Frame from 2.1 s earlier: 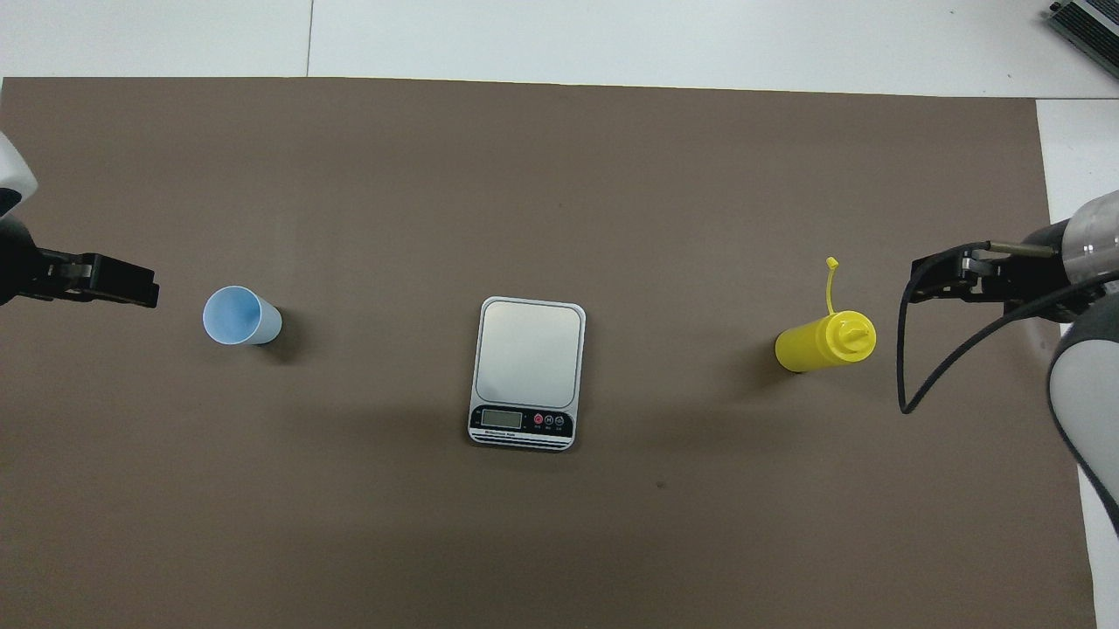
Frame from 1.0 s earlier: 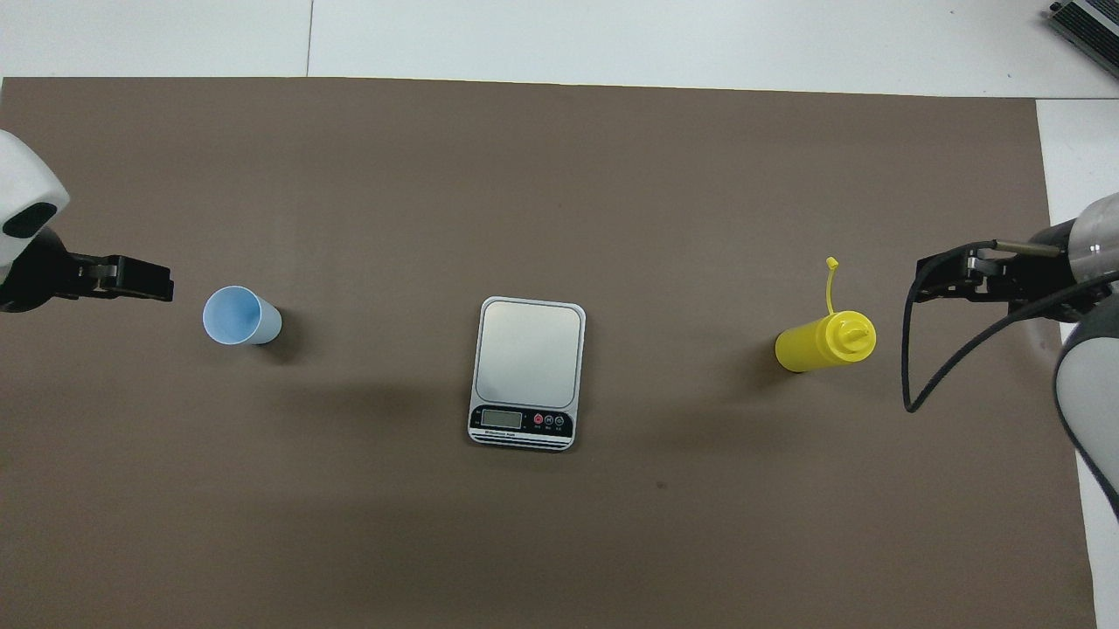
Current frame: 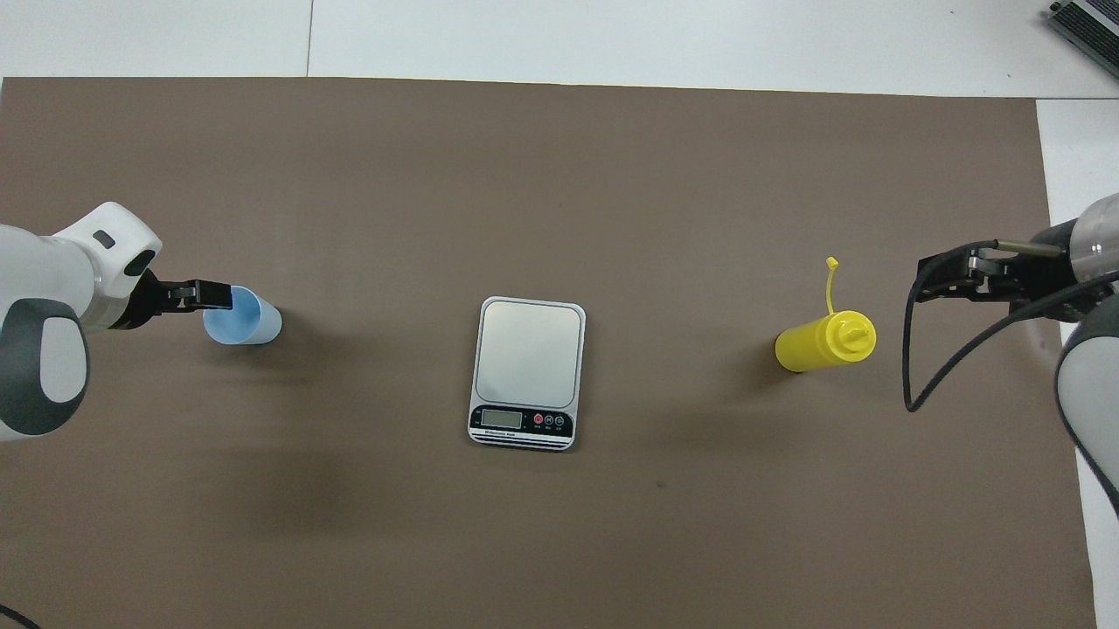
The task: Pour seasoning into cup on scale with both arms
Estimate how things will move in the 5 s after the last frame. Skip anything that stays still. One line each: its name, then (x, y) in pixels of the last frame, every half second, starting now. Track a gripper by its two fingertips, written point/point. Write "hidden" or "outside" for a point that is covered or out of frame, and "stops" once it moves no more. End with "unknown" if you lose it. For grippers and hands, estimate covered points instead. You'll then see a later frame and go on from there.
blue cup: (241, 316) (241, 316) (241, 316) (247, 278) (360, 270) (500, 321) (522, 330) stops
robot's left gripper: (220, 298)/(153, 304) (238, 302)/(174, 309) (227, 311)/(215, 312) (212, 274)/(209, 274) (342, 272)/(339, 272) (478, 322)/(476, 322) (499, 328)/(497, 329) (503, 334)/(498, 335) (506, 303)/(449, 309) (406, 265)/(329, 273) (251, 272)/(161, 269)
robot's right gripper: (1012, 308)/(921, 291) (1012, 308)/(921, 291) (1012, 308)/(921, 291) (1012, 308)/(921, 291) (1012, 308)/(921, 291) (1017, 308)/(926, 291) (1015, 308)/(925, 290) (1013, 311)/(923, 288) (1013, 314)/(925, 285) (1005, 325)/(927, 276) (968, 326)/(915, 267)

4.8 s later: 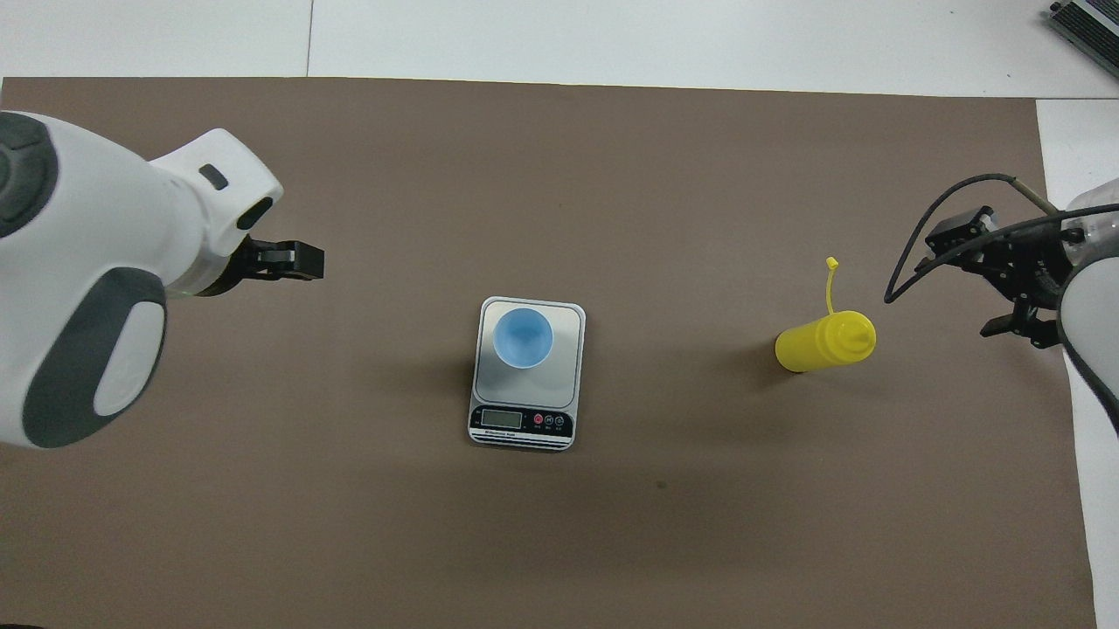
yellow squeeze bottle: (825, 342) (825, 342) (825, 342) (823, 340) (807, 323) (769, 306) (702, 288) (652, 267) (669, 238) (624, 246) (613, 230)
robot's left gripper: (306, 266)/(219, 267) (159, 286)/(61, 277) (127, 284)/(27, 277) (132, 283)/(33, 282) (126, 286)/(26, 281) (129, 289)/(30, 283) (138, 300)/(40, 294) stops
robot's right gripper: (987, 324)/(925, 267) (926, 326)/(888, 264) (882, 348)/(855, 288) (841, 370)/(818, 311) (808, 352)/(797, 312) (767, 328)/(761, 291) (717, 318)/(714, 279) (683, 296)/(679, 257) (668, 261)/(658, 221) (617, 273)/(596, 238) (617, 249)/(589, 219)

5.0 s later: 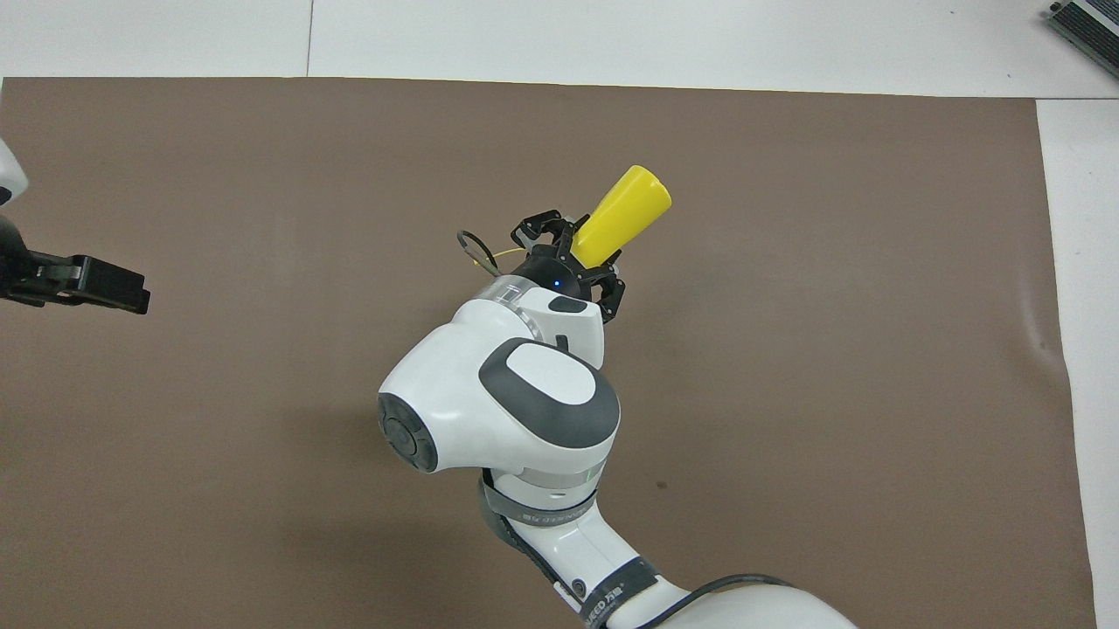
yellow squeeze bottle: (612, 229) (604, 231) (605, 239) (608, 243) (614, 250) (646, 260) (637, 275) (682, 288) (756, 304) (795, 335) (792, 359)
robot's right gripper: (616, 249)/(588, 218) (612, 249)/(581, 224) (614, 256)/(584, 230) (612, 255)/(582, 230) (612, 267)/(586, 237) (636, 286)/(622, 246) (662, 294)/(655, 252) (696, 311)/(692, 268) (762, 331)/(759, 292) (790, 359)/(785, 322) (790, 384)/(781, 338)

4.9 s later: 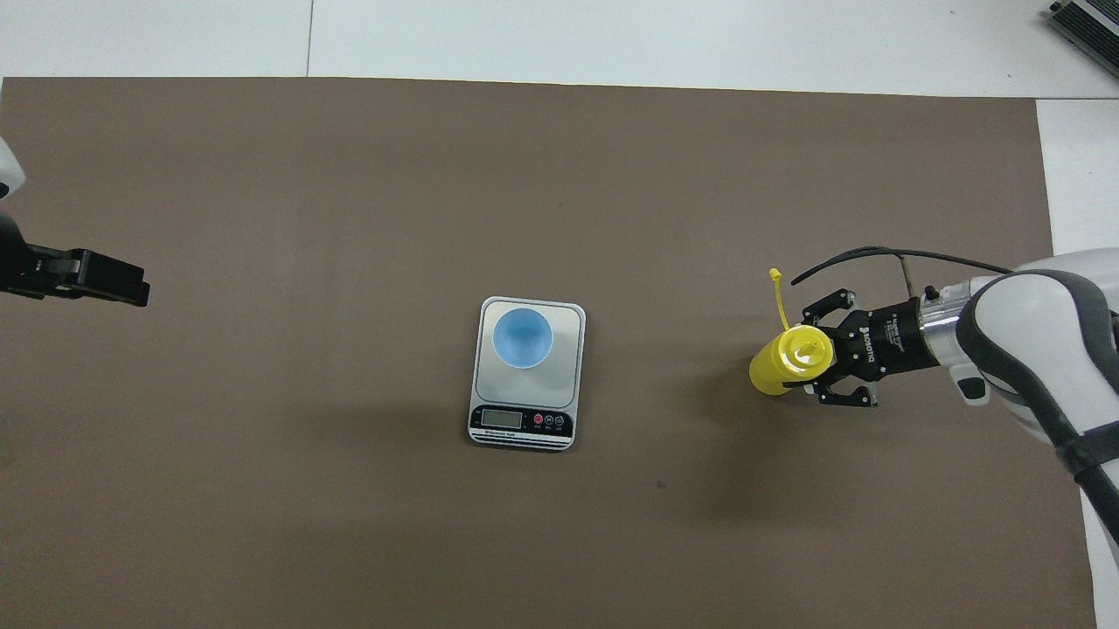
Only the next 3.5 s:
robot's right gripper: (787, 379)/(780, 342) (819, 392)/(805, 325) (886, 388)/(852, 325) (928, 335)/(857, 300) (976, 295)/(888, 275) (989, 315)/(898, 300) (984, 324)/(893, 311) (988, 324)/(896, 313)

